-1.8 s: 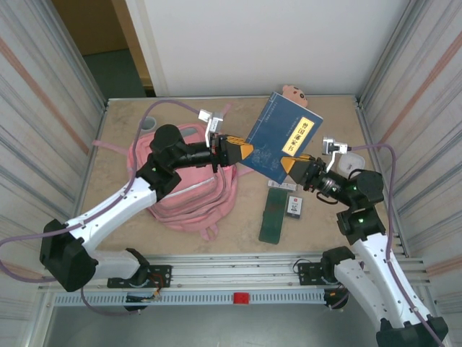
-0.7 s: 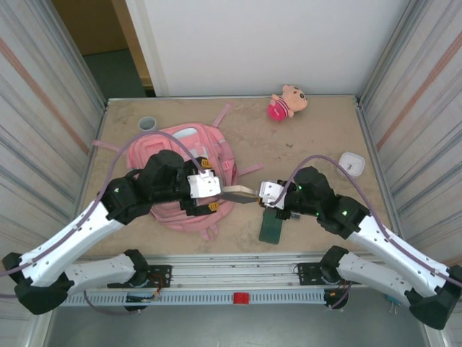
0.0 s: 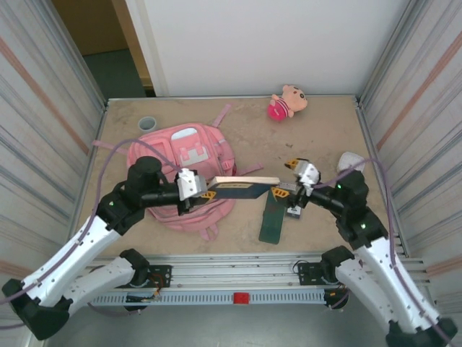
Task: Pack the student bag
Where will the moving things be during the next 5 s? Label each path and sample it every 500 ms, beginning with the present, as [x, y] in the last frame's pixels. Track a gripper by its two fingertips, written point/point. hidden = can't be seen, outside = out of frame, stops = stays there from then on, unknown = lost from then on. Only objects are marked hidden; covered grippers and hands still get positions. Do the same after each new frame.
blue book with yellow label: [241, 188] [244, 181] [271, 160] [287, 148] [284, 152] [283, 155] [277, 173] hidden hidden hidden hidden
pink backpack: [184, 177] [184, 177] [184, 177] [184, 177] [185, 177] [191, 178] [207, 184] [210, 184] [209, 184] stops
robot's left gripper: [215, 188]/[215, 190] [216, 183]/[216, 185] [206, 165]/[214, 185] [192, 179]/[202, 202] [187, 181]/[197, 203] [194, 186]/[194, 187] [199, 163]/[200, 163] [201, 161]/[201, 161] stops
robot's right gripper: [271, 187]/[284, 166] [263, 201]/[265, 179] [280, 166]/[281, 164] [296, 159]/[298, 159] [291, 164]/[293, 163] [289, 166]/[291, 166] [293, 172]/[295, 172] [252, 206]/[253, 207] [234, 184]/[235, 185] [219, 172]/[220, 174] [208, 171]/[212, 178]

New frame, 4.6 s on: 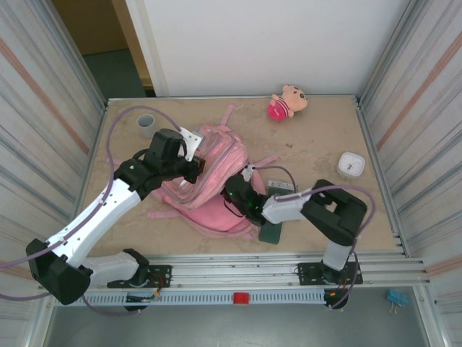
pink backpack: [209, 183] [205, 185] [202, 188] [199, 190] [196, 191] [193, 192] [191, 192] [191, 192] [189, 186] [202, 184] [208, 181]
robot's left gripper: [203, 159]/[203, 159] [201, 157]/[202, 158] [197, 157]/[198, 158] [185, 180]/[188, 185] [200, 174]/[212, 193] [201, 174]/[218, 189] [203, 191]/[214, 212] [199, 191]/[210, 212] [207, 199]/[207, 199] [226, 174]/[226, 174] [225, 166]/[226, 166]
robot's right gripper: [215, 171]/[216, 173] [210, 173]/[214, 181] [231, 179]/[237, 189] [261, 175]/[272, 181] [267, 182]/[281, 188] [277, 194]/[301, 202] [275, 197]/[299, 204] [274, 207]/[299, 211] [259, 202]/[283, 205] [237, 208]/[254, 210] [222, 203]/[228, 204]

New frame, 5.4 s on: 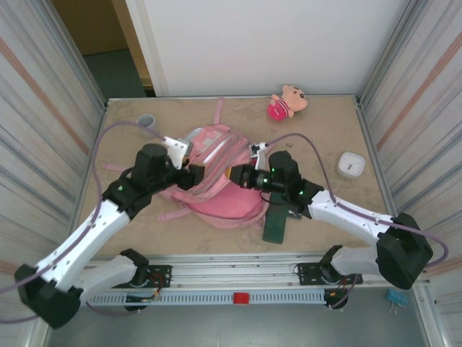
pink backpack: [215, 176] [222, 173] [225, 171] [226, 171] [228, 172] [231, 173] [233, 174] [234, 174] [232, 174] stops
robot's left gripper: [189, 158]/[203, 165] [172, 192]/[186, 194] [185, 190]/[197, 195] [199, 190]/[200, 190] [185, 188]/[195, 193] [190, 188]/[202, 196] [200, 193]/[203, 197] [204, 196]/[209, 202] [198, 198]/[207, 211] [192, 196]/[203, 208] [197, 196]/[208, 208]
robot's right gripper: [226, 171]/[227, 172] [228, 145]/[228, 146] [225, 144]/[226, 145] stops

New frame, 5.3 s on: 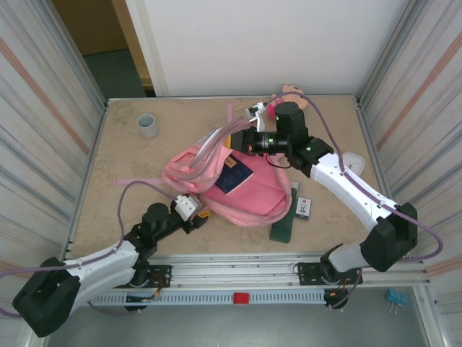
pink backpack: [229, 175] [229, 175] [230, 174] [233, 174] [234, 173] [226, 167] [223, 166] [224, 166] stops
robot's left gripper: [199, 196]/[209, 208] [198, 193]/[209, 205] [201, 193]/[205, 195] [205, 196]/[205, 196] [212, 196]/[212, 197] [202, 194]/[202, 194] [202, 199]/[203, 199] [203, 200]/[203, 200] [204, 200]/[204, 200] [218, 200]/[219, 200] [220, 188]/[228, 205]
robot's right gripper: [224, 143]/[225, 143] [224, 143]/[225, 143] [225, 142]/[225, 143] [227, 138]/[228, 139] [226, 138]/[226, 138] [240, 147]/[248, 151] [255, 190]/[273, 179] [241, 220]/[247, 195] [239, 201]/[240, 194] [233, 186]/[233, 185] [238, 189]/[238, 188]

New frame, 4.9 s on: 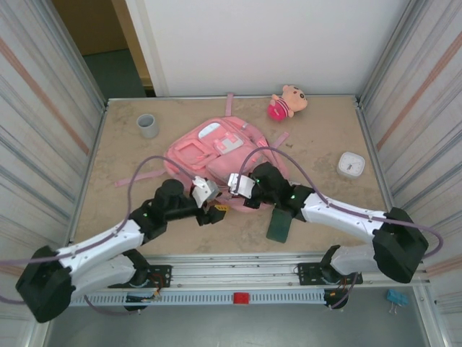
pink backpack: [225, 163] [226, 165] [226, 167] [230, 167] [235, 167] [238, 168] [237, 169] [235, 169] stops
robot's left gripper: [222, 192]/[230, 206] [215, 180]/[224, 204] [227, 187]/[227, 188] [223, 182]/[224, 182] [225, 183]/[226, 184] [229, 181]/[229, 182] [228, 181]/[228, 182] [223, 183]/[223, 184] [226, 184]/[226, 184] stops
robot's right gripper: [236, 188]/[237, 187] [240, 195]/[240, 194] [243, 193]/[245, 186] [247, 200]/[260, 192] [234, 198]/[248, 195] [243, 188]/[252, 187] [245, 187]/[248, 187] [262, 185]/[269, 185] [237, 194]/[251, 194] [245, 185]/[252, 185] [250, 184]/[251, 184]

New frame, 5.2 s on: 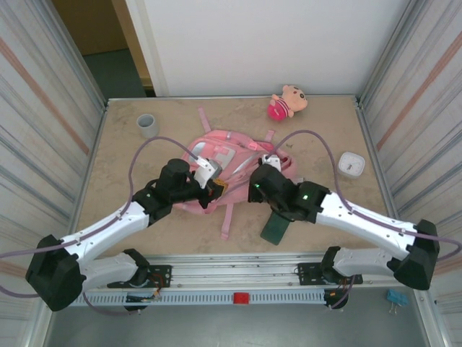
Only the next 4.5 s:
pink backpack: [234, 171] [219, 171] [216, 171] [212, 170] [208, 169] [207, 170] stops
robot's left gripper: [226, 182]/[226, 183] [206, 182]/[217, 192] [178, 200]/[193, 196] [174, 182]/[186, 173] [170, 192]/[180, 180] [189, 208]/[194, 200] [180, 199]/[180, 198] [172, 196]/[185, 190] [189, 187]/[199, 204] [211, 198]/[214, 210]
robot's right gripper: [254, 183]/[255, 183] [248, 202]/[248, 201] [238, 215]/[238, 215] [215, 217]/[215, 217] [204, 214]/[204, 214] [200, 215]/[201, 215] [214, 215]/[214, 215] [225, 216]/[225, 216] stops

